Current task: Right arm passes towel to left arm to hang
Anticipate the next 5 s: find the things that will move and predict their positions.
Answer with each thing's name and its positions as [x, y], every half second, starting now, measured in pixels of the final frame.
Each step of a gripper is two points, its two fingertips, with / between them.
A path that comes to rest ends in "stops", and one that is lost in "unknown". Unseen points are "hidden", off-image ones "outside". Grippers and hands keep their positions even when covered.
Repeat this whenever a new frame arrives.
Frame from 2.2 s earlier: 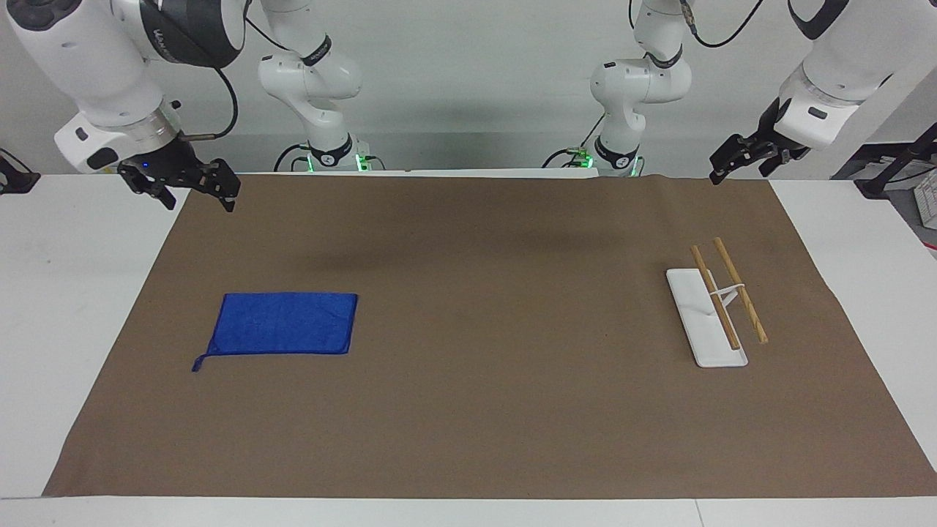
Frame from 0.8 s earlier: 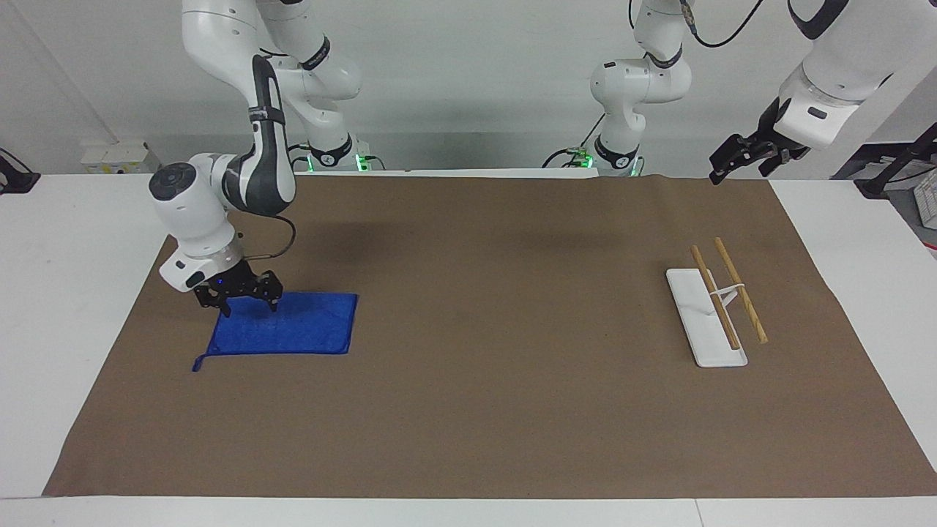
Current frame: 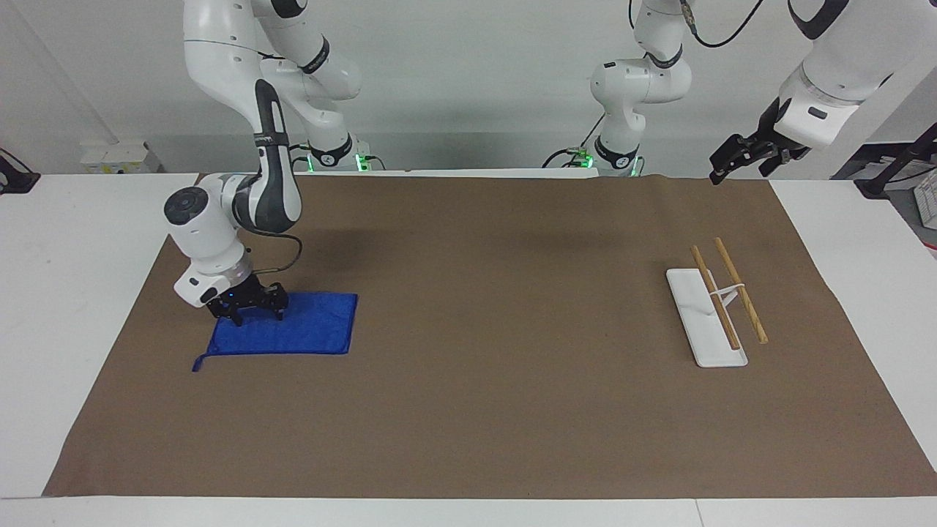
blue towel: [284, 324] [283, 322] [295, 319] [364, 289] [452, 253] [539, 243] [570, 239] stops
robot's left gripper: [718, 179]/[763, 171] [718, 179]/[763, 171] [718, 179]/[763, 171] [718, 179]/[763, 171] [717, 179]/[762, 171] [698, 204]/[721, 177] [655, 232]/[639, 197] [613, 243]/[589, 211] [605, 256]/[589, 237] [596, 248]/[595, 248] [596, 248]/[595, 248]
robot's right gripper: [243, 324]/[281, 319] [254, 325]/[272, 322] [270, 320]/[272, 319] [334, 283]/[337, 283] [444, 241]/[446, 242] [540, 232]/[541, 234] [559, 229]/[560, 230] [561, 226]/[563, 228] stops

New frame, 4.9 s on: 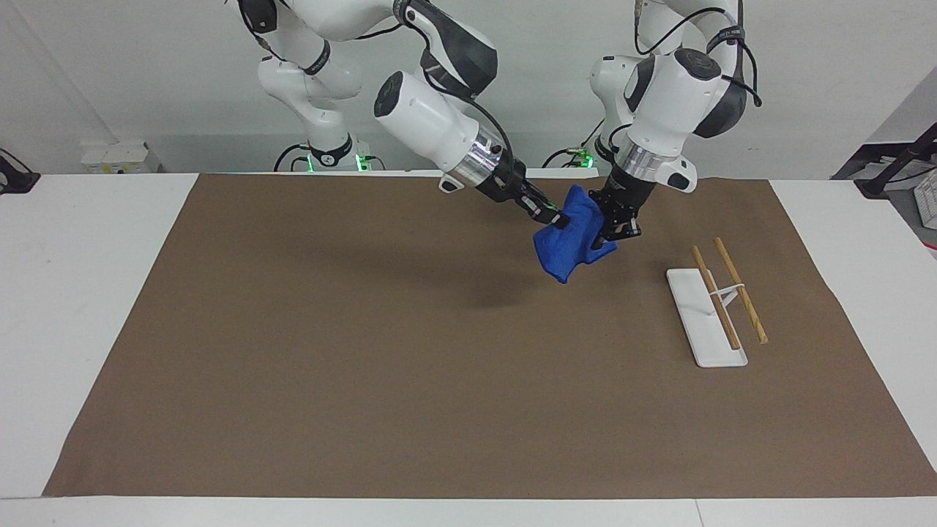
blue towel: [572, 236] [575, 264] [642, 284] [683, 290] [720, 292] [741, 294] [749, 293] [749, 293] [741, 297] [722, 307] [722, 307]
robot's left gripper: [596, 248]/[595, 248] [604, 251]/[603, 251] [666, 270]/[666, 269] [716, 275]/[715, 275] [756, 280]/[755, 279] [782, 281]/[782, 281] [796, 280]/[796, 279] [800, 278]/[800, 277] [807, 279]/[807, 268] [816, 263]/[821, 237] [759, 201]/[792, 183]
robot's right gripper: [565, 222]/[566, 224] [536, 218]/[559, 231] [433, 252]/[474, 258] [268, 232]/[316, 232] [167, 217]/[219, 214] [195, 214]/[249, 214] stops

